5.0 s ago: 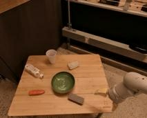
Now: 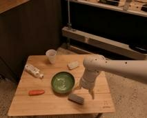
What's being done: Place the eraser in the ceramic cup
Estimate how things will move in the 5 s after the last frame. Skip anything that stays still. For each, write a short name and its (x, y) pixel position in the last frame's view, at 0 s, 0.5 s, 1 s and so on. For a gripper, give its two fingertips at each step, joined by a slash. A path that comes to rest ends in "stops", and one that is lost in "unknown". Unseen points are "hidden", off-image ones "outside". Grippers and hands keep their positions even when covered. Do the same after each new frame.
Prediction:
robot's right gripper: (74, 92)/(92, 97) (71, 92)/(88, 96) (67, 91)/(85, 95) (66, 92)/(83, 95) (64, 93)/(81, 95) (61, 93)/(79, 94) (60, 93)/(77, 93) (61, 92)/(78, 91) (69, 91)/(82, 86) (67, 89)/(80, 84) (66, 88)/(79, 84)

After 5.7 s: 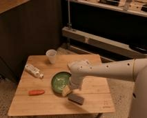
robot's right gripper: (64, 95)/(78, 89) (64, 99)/(77, 92) (66, 101)/(80, 93) (65, 103)/(79, 95) (65, 103)/(79, 95) (65, 103)/(79, 96) (64, 103)/(78, 96) (63, 103)/(77, 96) (65, 104)/(77, 94) (66, 104)/(77, 93) (68, 104)/(78, 92)

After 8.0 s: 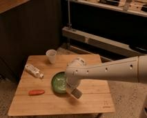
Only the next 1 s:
dark gray eraser: (74, 92) (72, 84) (70, 71)
robot's right gripper: (68, 93)/(74, 86) (71, 83)/(72, 82) (68, 68)/(69, 68)

